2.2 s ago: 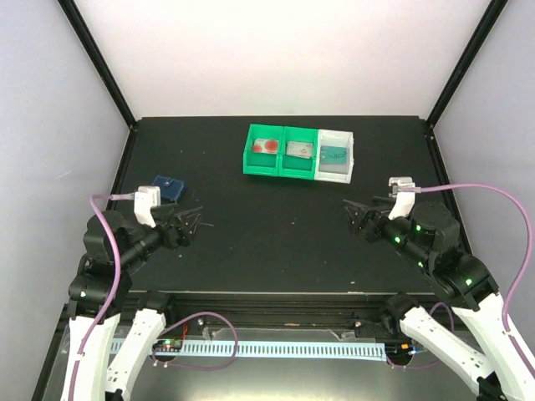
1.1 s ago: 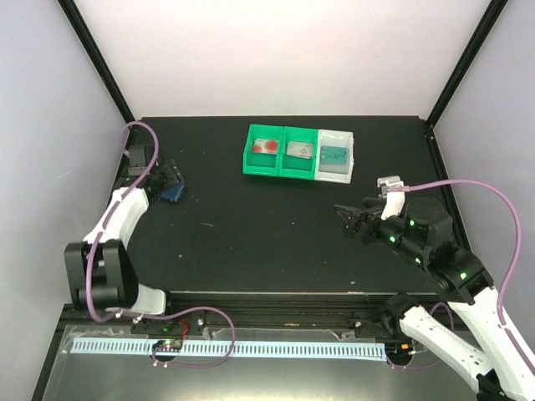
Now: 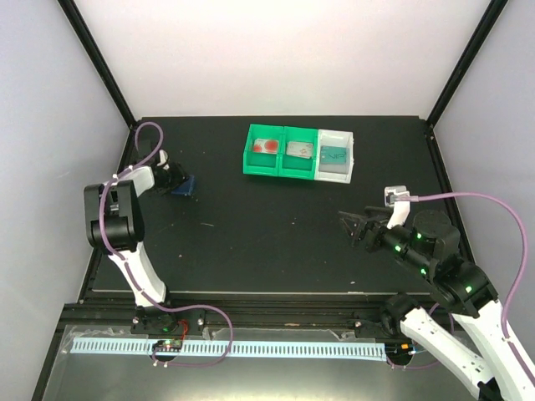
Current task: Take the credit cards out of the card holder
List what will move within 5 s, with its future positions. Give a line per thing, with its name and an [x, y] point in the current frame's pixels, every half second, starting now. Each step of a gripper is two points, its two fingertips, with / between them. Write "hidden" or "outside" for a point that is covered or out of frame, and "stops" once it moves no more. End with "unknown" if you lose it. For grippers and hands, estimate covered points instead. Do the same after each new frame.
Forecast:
blue card holder: [180, 185] [198, 194] [212, 204] [212, 203] [214, 202] [225, 198] [256, 215] [273, 230] stops
left gripper: [184, 170]/[189, 178] [208, 183]/[211, 192] [224, 196]/[224, 206] [207, 195]/[207, 200] [203, 199]/[202, 204] [209, 200]/[208, 204] [239, 211]/[237, 215] [258, 218]/[257, 222] [259, 220]/[257, 224] [258, 226]/[256, 230] [262, 232]/[260, 235]
right gripper: [338, 211]/[340, 220] [336, 213]/[338, 220] [333, 212]/[335, 220] [330, 212]/[332, 220] [329, 213]/[331, 220] [326, 214]/[329, 221] [318, 219]/[320, 224] [303, 223]/[304, 226] [285, 223]/[287, 227] [280, 222]/[282, 227] [289, 228]/[292, 233]

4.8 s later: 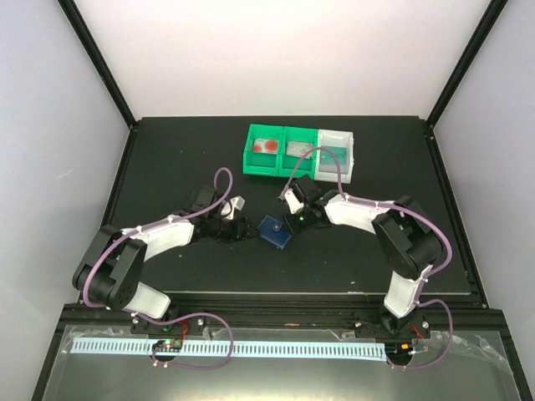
blue card holder: [275, 231] [280, 231] [282, 232] [285, 233] [288, 234] [293, 239] [292, 239] [292, 239] [292, 239] [287, 237] [277, 233]
left gripper: [260, 231]/[258, 234] [266, 234]/[265, 237] [271, 232]/[270, 236] [276, 230]/[275, 234] [282, 230]/[281, 234] [287, 235]/[286, 238] [260, 232]/[252, 242] [254, 242]/[247, 250] [252, 245]/[246, 252] [254, 245]/[249, 251] [259, 244]/[255, 249]
right gripper: [283, 224]/[285, 229] [303, 237]/[306, 241] [298, 234]/[301, 238] [293, 231]/[295, 234] [291, 229]/[293, 233] [301, 231]/[302, 235] [289, 231]/[291, 236] [285, 233]/[290, 239] [284, 235]/[289, 241] [282, 231]/[286, 237] [279, 225]/[281, 230]

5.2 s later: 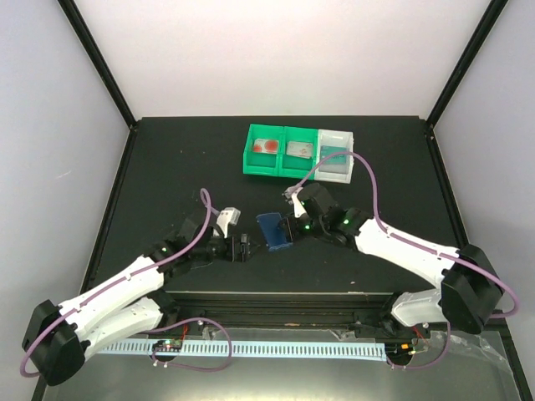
blue card holder: [274, 231] [268, 234] [268, 235] [272, 240] [271, 245] [259, 247] [267, 246] [278, 245] stops
left gripper: [261, 244]/[257, 248] [266, 237]/[265, 241] [265, 238]/[264, 240] [262, 239]/[261, 242] [260, 239]/[259, 242] [259, 236]/[258, 239] [258, 239]/[257, 242] [264, 241]/[263, 244] [271, 241]/[270, 245] [274, 239]/[273, 242] [275, 235]/[275, 239]
right gripper: [278, 223]/[279, 227] [272, 227]/[274, 231] [284, 229]/[285, 232] [284, 231]/[285, 235] [279, 232]/[280, 236] [271, 229]/[272, 232] [291, 232]/[292, 236] [305, 239]/[306, 242] [305, 240]/[305, 243] [302, 239]/[303, 242] [301, 238]/[301, 241]

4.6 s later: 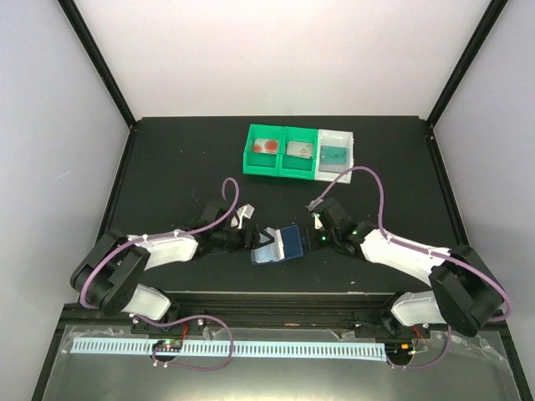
left gripper: [274, 238]/[273, 241] [276, 235]/[275, 239] [276, 233]/[276, 237] [276, 234]/[276, 238] [268, 239]/[267, 241] [262, 243]/[261, 246] [267, 242]/[266, 245] [276, 237]/[275, 240] [282, 236]/[281, 239] [284, 235]/[284, 239] [271, 239]/[270, 243]
right gripper: [302, 239]/[303, 242] [300, 238]/[301, 241] [294, 231]/[295, 235] [296, 235]/[297, 239] [300, 240]/[301, 243] [301, 241]/[303, 244] [300, 241]/[302, 244] [298, 241]/[300, 244] [294, 238]/[295, 241] [289, 235]/[290, 239] [285, 238]/[286, 241]

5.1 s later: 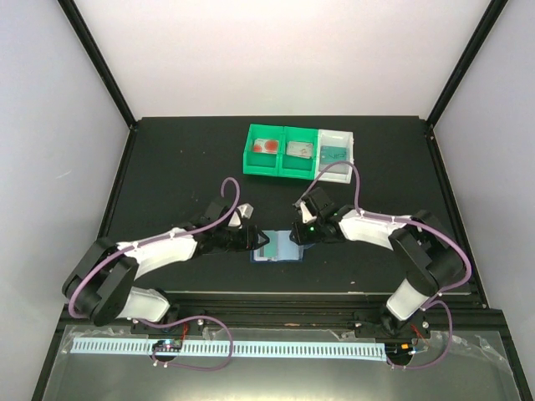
teal credit card: [268, 244] [271, 243] [271, 243] [271, 243] [268, 243] [268, 242] [268, 242] [269, 242] [275, 243] [284, 245] [284, 245]
left gripper: [270, 239]/[269, 242] [262, 234]/[261, 238] [262, 237]/[262, 241] [264, 237]/[263, 241] [264, 238]/[264, 241] [267, 240]/[266, 243] [269, 239]/[269, 242] [274, 238]/[273, 241] [282, 239]/[281, 242] stops
right gripper: [289, 236]/[290, 240] [292, 222]/[293, 225] [292, 222]/[293, 226] [279, 234]/[280, 237] [273, 240]/[274, 243] [273, 241]/[274, 244] [271, 241]/[273, 244] [276, 237]/[277, 240] [288, 233]/[288, 236] [294, 230]/[295, 233] [291, 238]/[292, 241]

